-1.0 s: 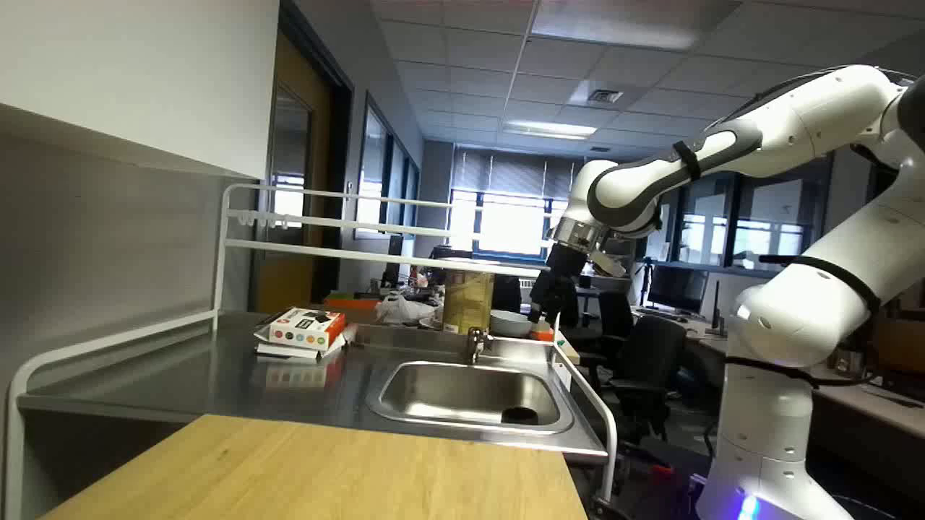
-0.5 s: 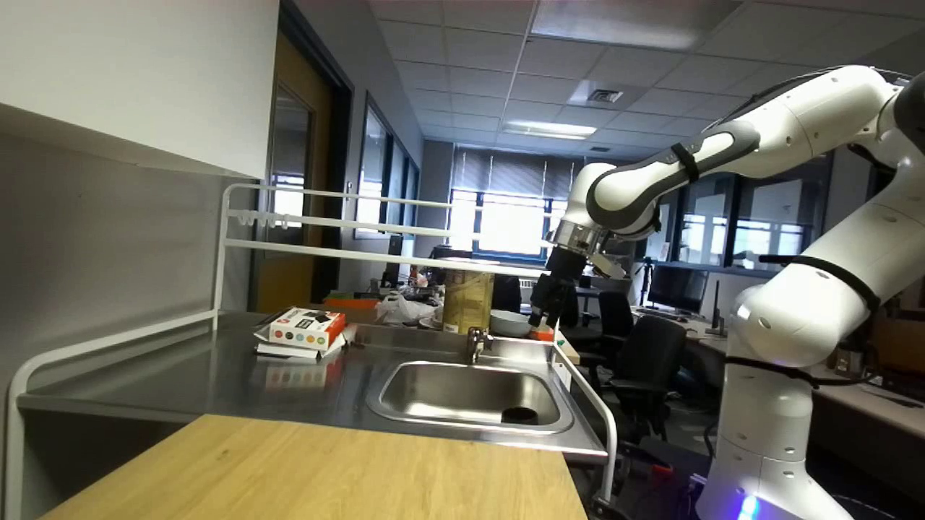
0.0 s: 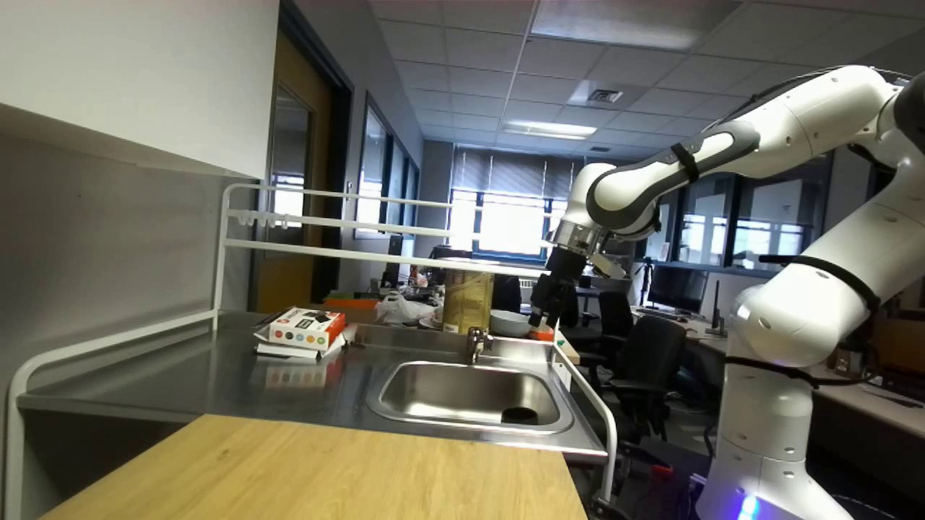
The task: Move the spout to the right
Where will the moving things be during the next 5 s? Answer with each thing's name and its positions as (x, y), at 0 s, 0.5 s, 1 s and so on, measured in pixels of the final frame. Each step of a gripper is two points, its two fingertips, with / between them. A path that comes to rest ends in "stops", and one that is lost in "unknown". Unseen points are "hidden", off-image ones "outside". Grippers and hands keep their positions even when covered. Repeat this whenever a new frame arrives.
gripper: (549, 325)/(533, 325) (548, 324)/(532, 323) (543, 321)/(525, 321) (527, 319)/(500, 315) (509, 328)/(478, 324) (497, 337)/(465, 335) (492, 345)/(466, 345) (484, 347)/(475, 348) (482, 350)/(479, 350) (486, 351)/(484, 351) (498, 357)/(496, 357)

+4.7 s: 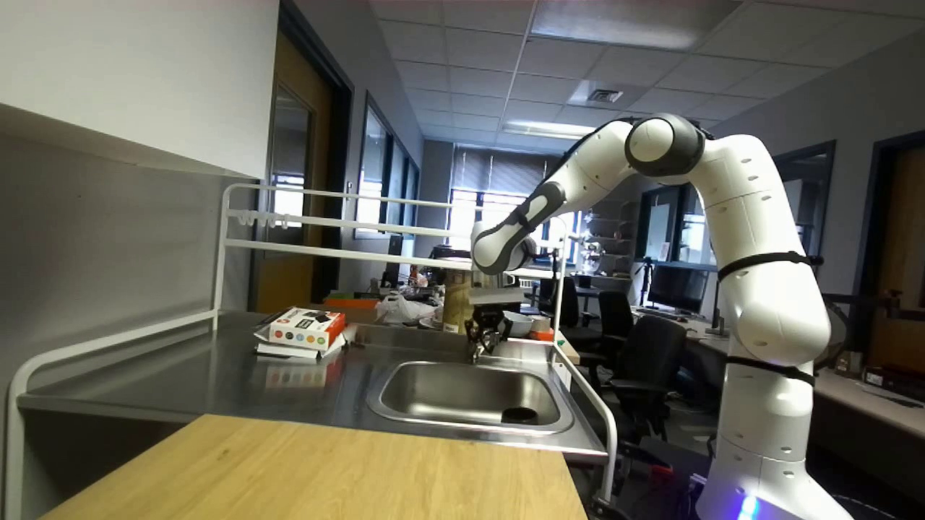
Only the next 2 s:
gripper: (492, 354)/(489, 354) (503, 358)/(500, 358) (506, 359)/(504, 359) (507, 359)/(504, 360) (517, 356)/(496, 358)

